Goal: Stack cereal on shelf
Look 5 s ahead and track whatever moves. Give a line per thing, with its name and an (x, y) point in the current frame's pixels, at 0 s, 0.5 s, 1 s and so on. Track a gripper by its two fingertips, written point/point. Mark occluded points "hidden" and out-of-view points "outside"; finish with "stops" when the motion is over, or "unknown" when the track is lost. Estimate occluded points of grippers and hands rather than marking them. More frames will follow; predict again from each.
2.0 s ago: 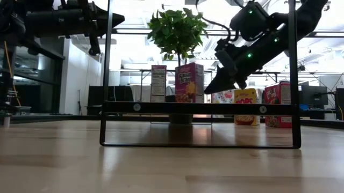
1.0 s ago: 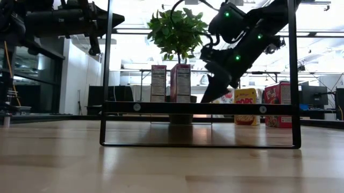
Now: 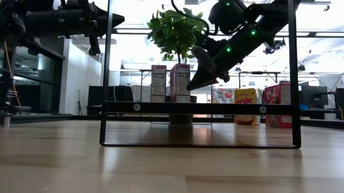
red Froot Loops cereal box: (279, 105) (279, 105) (279, 105) (279, 105) (279, 105) (279, 105) (279, 105) (279, 105) (271, 91) (229, 44) (178, 41)
robot's right gripper: (188, 88)/(188, 88) (181, 79)/(181, 79) (177, 79)/(177, 79) (194, 71)/(194, 71) (253, 68)/(255, 68) (259, 75)/(278, 74) (264, 93)/(285, 92) (270, 99)/(285, 99) (268, 88)/(274, 89) (227, 23)/(229, 32) (177, 31)/(179, 35)

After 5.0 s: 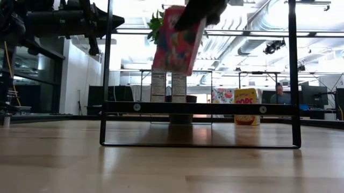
red Froot Loops cereal box: (178, 41) (171, 71) (165, 69) (162, 74) (160, 78) stops
robot's right gripper: (177, 31)/(179, 35) (168, 61)/(171, 63) (163, 59)/(166, 61) (160, 56)/(165, 60) (182, 34)/(185, 39) (198, 58)/(198, 59) (167, 64)/(167, 64) (172, 74)/(172, 74) (175, 79)/(175, 79) (172, 77)/(172, 77) (176, 84)/(176, 84)

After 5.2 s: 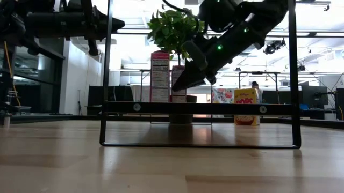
robot's left gripper: (124, 23)/(124, 23) (124, 23)/(124, 23) (124, 23)/(124, 23) (124, 23)/(124, 23) (124, 23)/(124, 23) outside outside outside outside outside outside
robot's right gripper: (174, 89)/(174, 89) (172, 94)/(172, 94) (169, 93)/(169, 93) (172, 96)/(172, 96) (224, 72)/(224, 72) (246, 63)/(246, 63) stops

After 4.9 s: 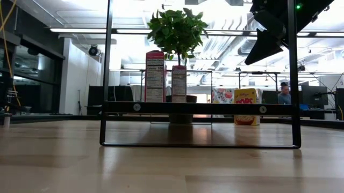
red Froot Loops cereal box: hidden hidden hidden hidden hidden hidden hidden hidden hidden (196, 41) (190, 60)
robot's left gripper: outside outside outside outside outside outside outside outside outside (191, 47)/(196, 44) (185, 57)/(189, 55)
robot's right gripper: (246, 63)/(246, 63) (246, 63)/(246, 63) (246, 63)/(246, 63) (250, 77)/(250, 77) (251, 78)/(251, 78) (251, 78)/(251, 78) (250, 78)/(250, 78) (250, 77)/(250, 77) (243, 60)/(243, 60) (254, 26)/(254, 26) (255, 26)/(255, 26)

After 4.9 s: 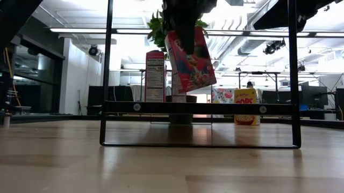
red Froot Loops cereal box: (190, 60) (189, 63) (187, 79) (187, 79) (187, 79) (187, 79) (187, 79) (186, 79) (184, 79) stops
robot's left gripper: (185, 57)/(189, 55) (184, 60)/(190, 58) (182, 59)/(188, 56) (179, 36)/(184, 32) (178, 8)/(178, 8) (148, 28)/(148, 28) (116, 1)/(116, 1) outside (116, 0)/(116, 0) stops
robot's right gripper: (255, 26)/(255, 26) (255, 26)/(255, 26) (255, 27)/(255, 27) (258, 34)/(258, 34) (267, 72)/(267, 72) (250, 56)/(250, 56) (215, 74)/(215, 74) (201, 82)/(201, 82) (198, 84)/(198, 84) (194, 77)/(194, 77) (193, 75)/(193, 75)

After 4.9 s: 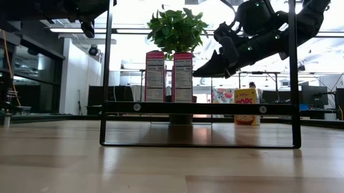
robot's left gripper: (116, 1)/(116, 1) (116, 1)/(116, 1) (116, 3)/(116, 3) outside outside outside outside outside outside outside outside
robot's right gripper: (193, 75)/(193, 75) (193, 76)/(193, 76) (198, 82)/(198, 82) (216, 70)/(216, 70) (216, 68)/(216, 68) (216, 69)/(216, 69) (217, 69)/(217, 69) stops

